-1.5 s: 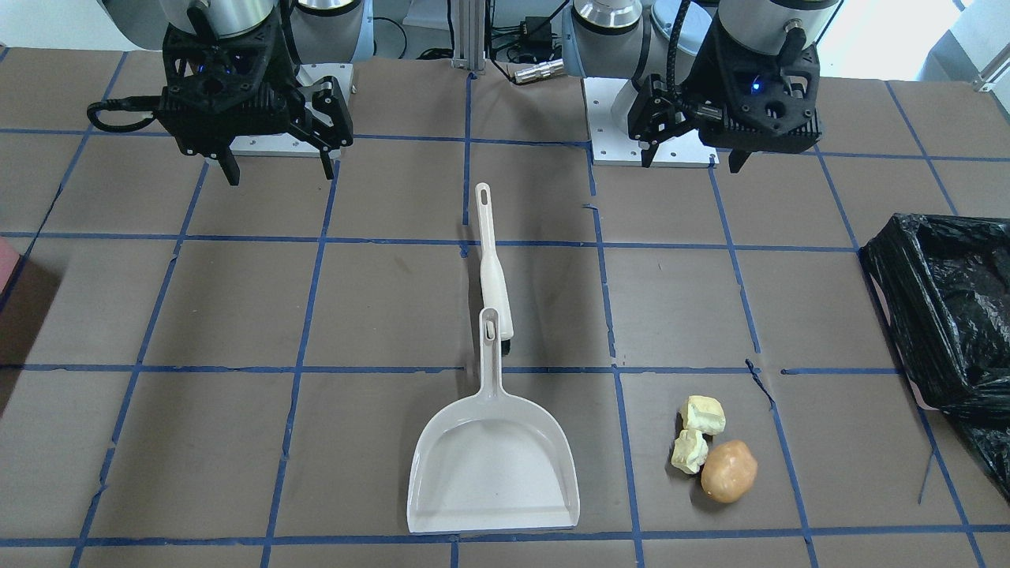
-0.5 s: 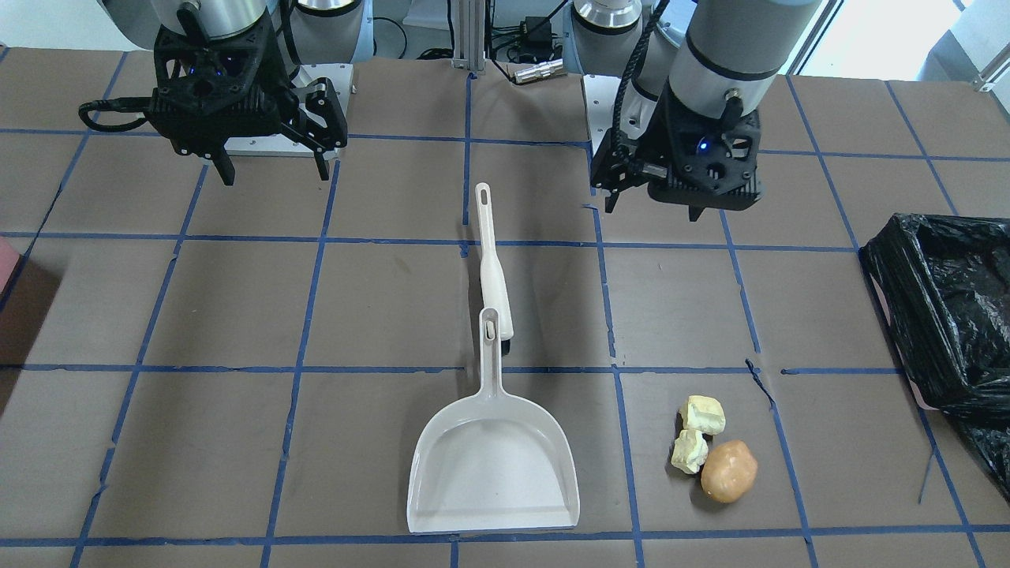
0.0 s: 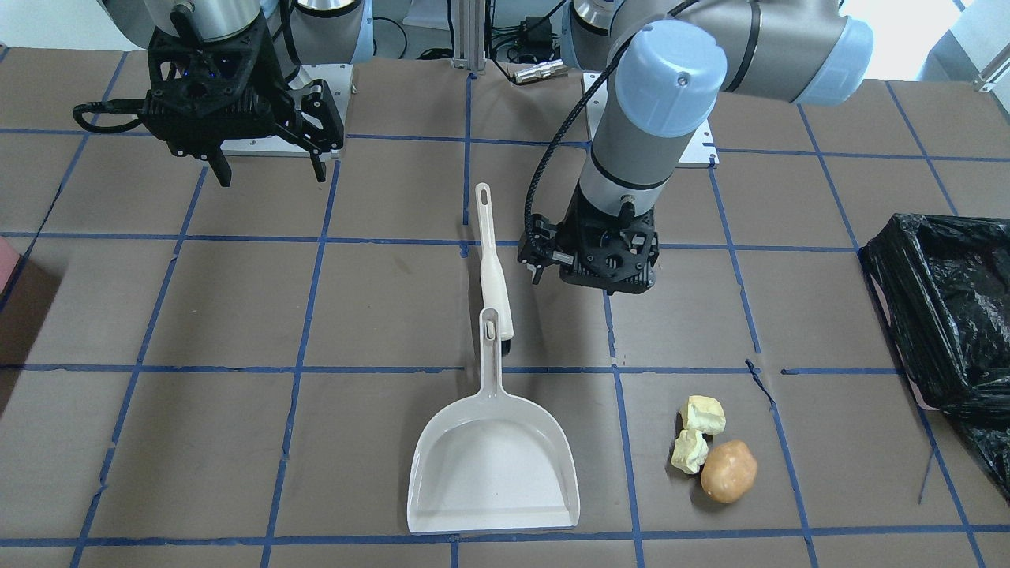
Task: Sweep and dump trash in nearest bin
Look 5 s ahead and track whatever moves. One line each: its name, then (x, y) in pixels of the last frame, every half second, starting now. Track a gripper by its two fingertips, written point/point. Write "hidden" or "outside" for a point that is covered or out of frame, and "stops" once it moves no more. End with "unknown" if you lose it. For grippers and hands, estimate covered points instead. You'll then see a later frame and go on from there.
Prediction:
white dustpan: (492, 454) (492, 454) (492, 454) (492, 454) (492, 454) (482, 455) (481, 463) (489, 474) (591, 451) (689, 426) (766, 400)
robot's left gripper: (605, 288)/(538, 278) (553, 321)/(491, 309) (524, 338)/(464, 327) (524, 343)/(466, 335) (518, 344)/(466, 338) (501, 347)/(479, 345) (495, 351)/(473, 348) (540, 359)/(517, 354) (644, 351)/(621, 343) (773, 325)/(751, 311) (875, 318)/(856, 300)

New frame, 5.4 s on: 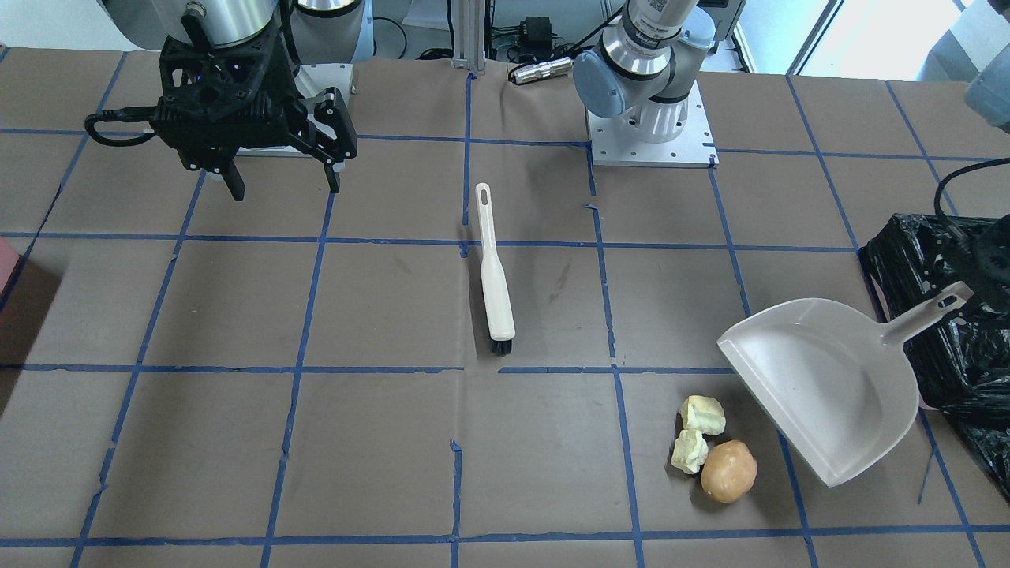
white dustpan: (832, 379) (821, 391) (810, 403) (799, 413) (789, 416) (781, 420) (778, 420) stops
white hand brush: (494, 275) (494, 275) (494, 275) (494, 275) (494, 275) (494, 275) (494, 275) (494, 275) (499, 274) (511, 274) (529, 302)
robot's left gripper: (934, 322)/(917, 304) (951, 358)/(937, 339) (923, 387)/(912, 366) (919, 398)/(910, 378) (913, 405)/(904, 384) (892, 410)/(883, 390) (885, 410)/(877, 390) stops
robot's right gripper: (332, 188)/(243, 193) (331, 189)/(242, 194) (342, 186)/(255, 189) (446, 170)/(372, 175) (503, 168)/(445, 178) (518, 171)/(464, 175) (517, 171)/(466, 177) (510, 193)/(465, 202) (502, 207)/(470, 214) (494, 212)/(480, 215) (523, 225)/(506, 227)

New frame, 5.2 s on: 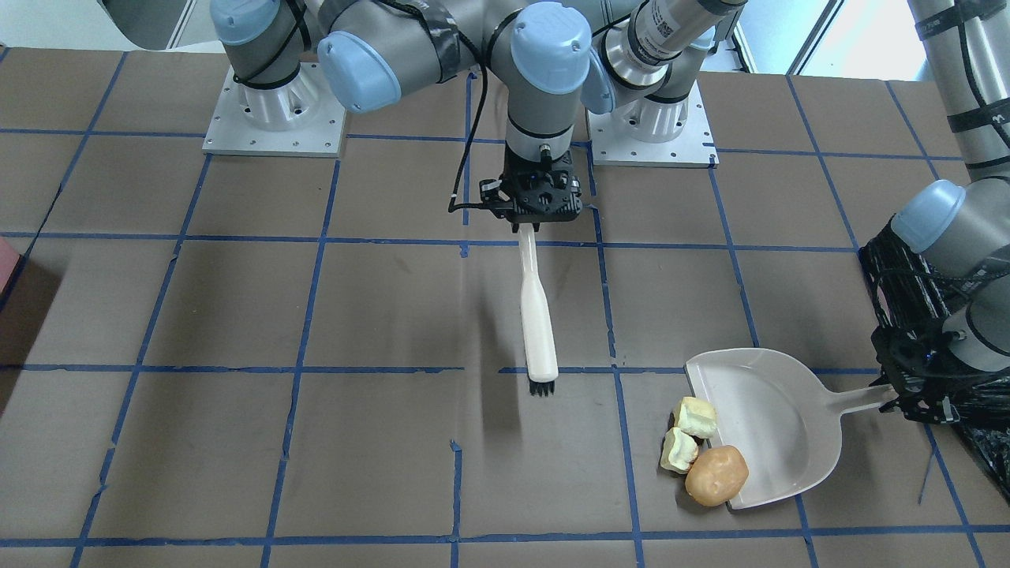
white hand brush: (535, 311) (577, 357) (619, 403) (660, 448) (696, 418) (711, 400) (715, 387) (716, 384) (714, 392) (712, 401) (674, 396)
round brown bun: (716, 475) (716, 474) (716, 474) (717, 473) (752, 448) (761, 432) (757, 420) (758, 416) (767, 421) (775, 426) (778, 426)
pale yellow food chunk: (694, 417) (694, 417) (694, 417) (695, 416) (710, 386) (717, 369) (720, 360) (720, 359) (719, 367) (717, 375) (716, 377)
pale yellow food chunk: (679, 451) (679, 450) (680, 449) (680, 448) hidden hidden hidden (729, 392) (718, 414) (708, 435) (710, 440)
robot's right gripper: (540, 235)/(522, 235) (608, 295)/(590, 294) (637, 342)/(619, 342) (641, 358)/(623, 361) (657, 346)/(640, 350) (698, 314)/(683, 320) (698, 295)/(683, 301) (672, 295)/(656, 300) (674, 314)/(658, 319) (679, 312)/(662, 317) (657, 304)/(640, 306)

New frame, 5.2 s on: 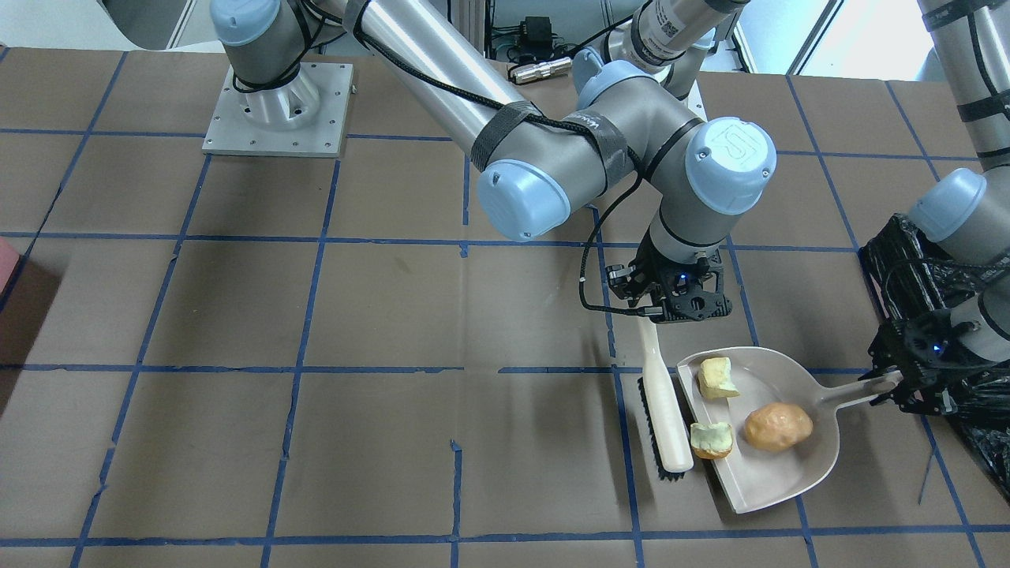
white dustpan: (767, 423) (780, 422) (816, 412) (891, 388) (955, 351) (990, 298) (1005, 246) (1006, 229) (1003, 228) stops
white hand brush: (660, 393) (588, 372) (528, 344) (487, 305) (466, 284) (469, 284) (476, 283) stops
round brown bun: (778, 426) (795, 422) (831, 409) (900, 382) (967, 350) (1007, 302) (1008, 239) (1008, 214) hidden hidden hidden
pale yellow food chunk: (716, 377) (726, 376) (763, 367) (844, 344) (923, 317) (969, 298) hidden hidden hidden (1001, 205) (1002, 208)
pale yellow food chunk: (712, 440) (728, 441) (775, 432) (874, 406) (962, 376) (1007, 355) hidden hidden hidden hidden hidden
robot's left gripper: (872, 401)/(861, 381) (874, 397)/(861, 378) (890, 380)/(875, 361) (927, 350)/(910, 332) (990, 314)/(969, 298) outside outside outside outside outside outside
robot's right gripper: (647, 302)/(630, 304) (580, 278)/(562, 277) (496, 231)/(478, 230) (472, 210)/(455, 210) (465, 212)/(449, 212) (469, 215)/(452, 215) (477, 216)/(448, 217) (493, 223)/(446, 224) (461, 232)/(406, 236) (362, 212)/(295, 219) (324, 184)/(241, 192)

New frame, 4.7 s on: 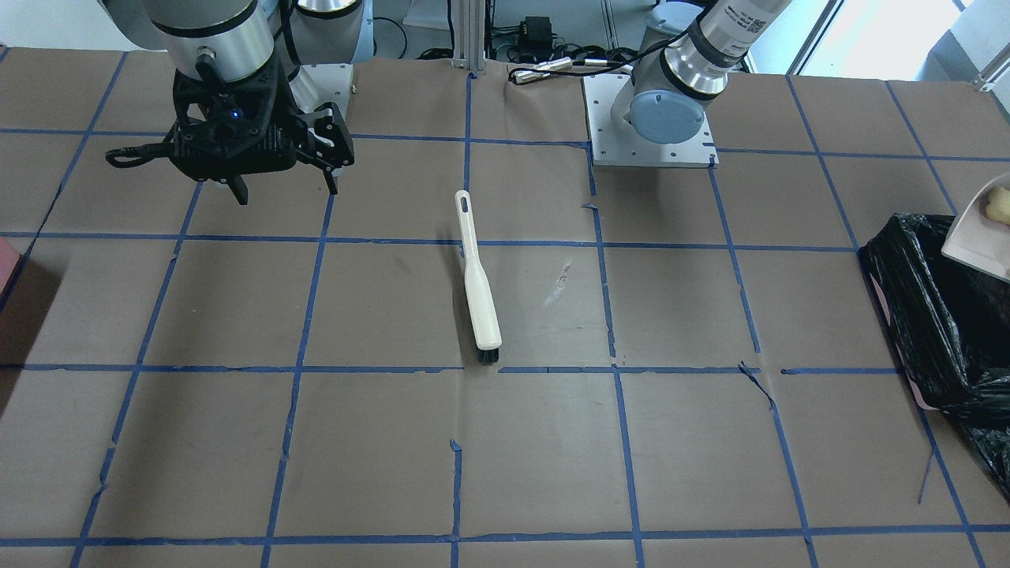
white dustpan: (997, 230) (998, 237) (998, 243) (997, 242) (996, 236) (994, 231) (995, 232) (1001, 224) (991, 240) (956, 294) (921, 348)
pale yellow food chunk: hidden hidden hidden hidden hidden (1005, 281) (984, 333) (978, 348) (978, 349) hidden hidden
robot's left gripper: outside outside outside outside outside outside outside outside outside outside (964, 252)/(936, 241)

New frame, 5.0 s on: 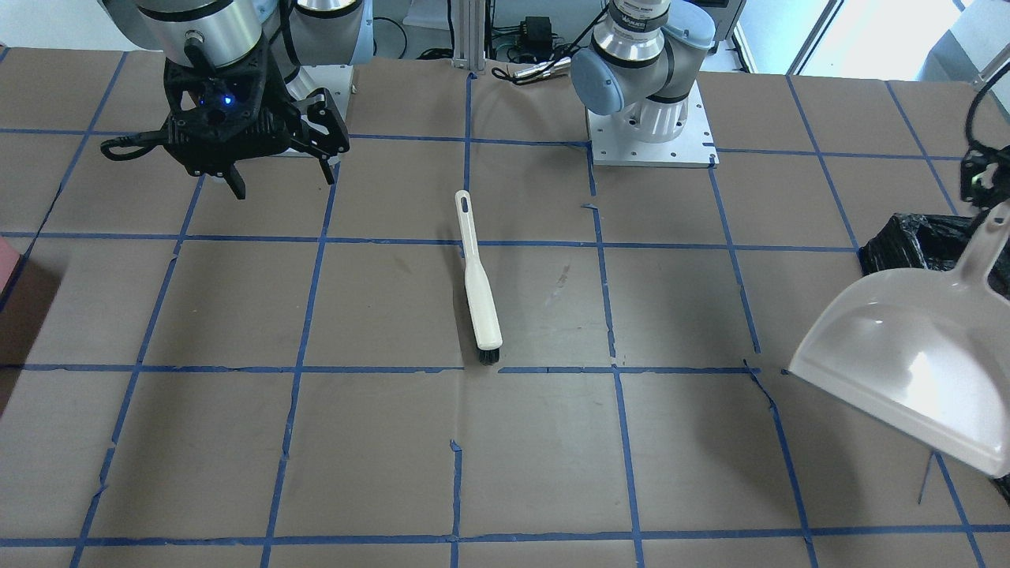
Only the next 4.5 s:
white dustpan: (920, 350) (780, 406) (647, 456) (585, 460) (522, 465) (479, 469) (470, 472) stops
robot's left gripper: (958, 253)/(930, 242) (788, 300)/(765, 290) (677, 336)/(654, 330) (576, 346)/(554, 342) (524, 347)/(503, 344) (502, 357)/(480, 354) (507, 356)/(463, 350) (567, 350)/(502, 343) (666, 267)/(595, 261) (706, 171)/(627, 167)

